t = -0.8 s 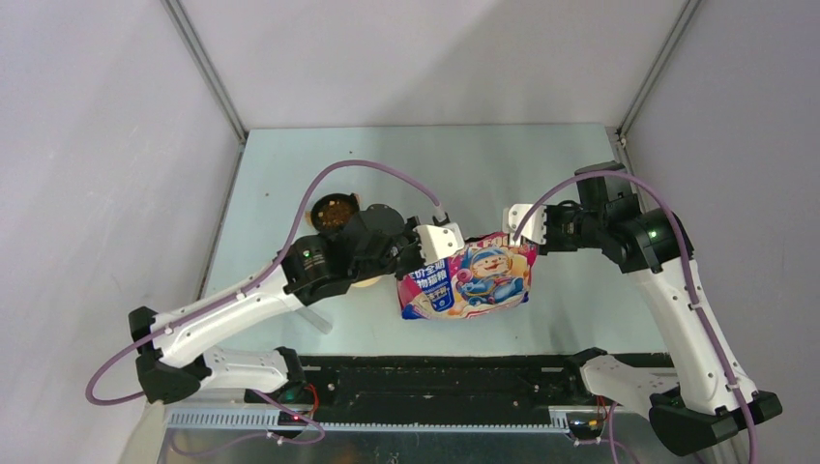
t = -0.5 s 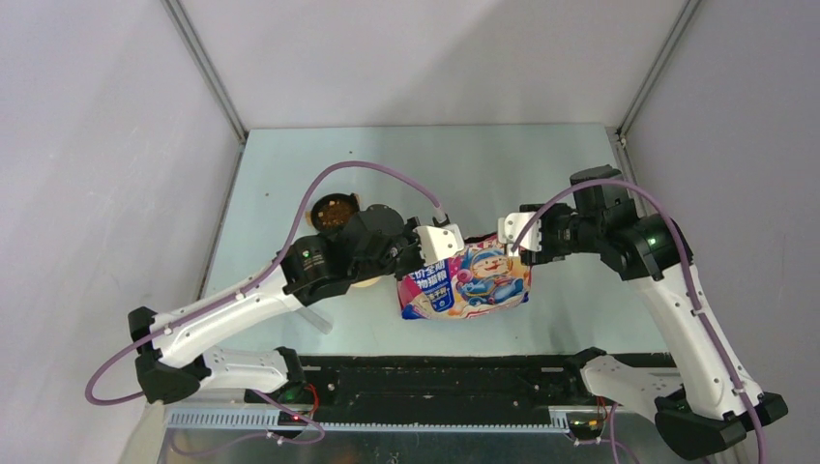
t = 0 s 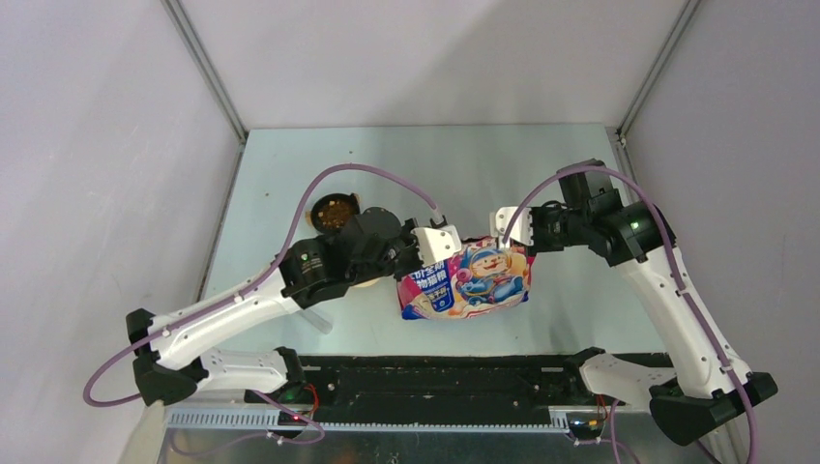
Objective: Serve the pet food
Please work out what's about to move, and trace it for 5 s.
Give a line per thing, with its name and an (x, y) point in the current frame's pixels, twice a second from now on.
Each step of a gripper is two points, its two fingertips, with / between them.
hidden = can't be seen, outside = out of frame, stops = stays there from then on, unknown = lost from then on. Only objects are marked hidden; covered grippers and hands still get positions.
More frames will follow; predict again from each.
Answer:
robot's left gripper: (429, 246)/(429, 246) (429, 247)/(429, 247) (428, 249)/(428, 249) (427, 250)/(427, 250) (438, 231)/(448, 259) (456, 245)/(457, 248) (443, 250)/(443, 250) (424, 246)/(425, 248) (409, 233)/(420, 254) (411, 246)/(411, 246) (410, 250)/(410, 250)
robot's right gripper: (520, 233)/(520, 233) (492, 245)/(490, 236) (481, 249)/(479, 235) (463, 245)/(463, 245) (464, 245)/(464, 245) (469, 243)/(469, 243) (469, 244)/(469, 244) (471, 241)/(471, 241) (472, 242)/(472, 242) (473, 240)/(473, 240) (438, 262)/(436, 244)

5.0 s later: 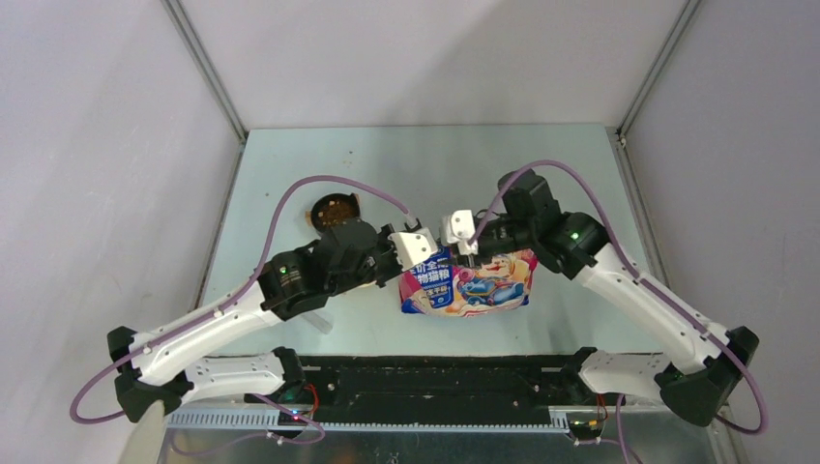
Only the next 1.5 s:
robot's left gripper: (410, 250)/(410, 250) (410, 250)/(410, 250) (400, 227)/(418, 262) (335, 179)/(382, 192)
robot's right gripper: (438, 261)/(435, 245) (442, 250)/(440, 232) (456, 254)/(455, 209) (526, 163)/(570, 134)

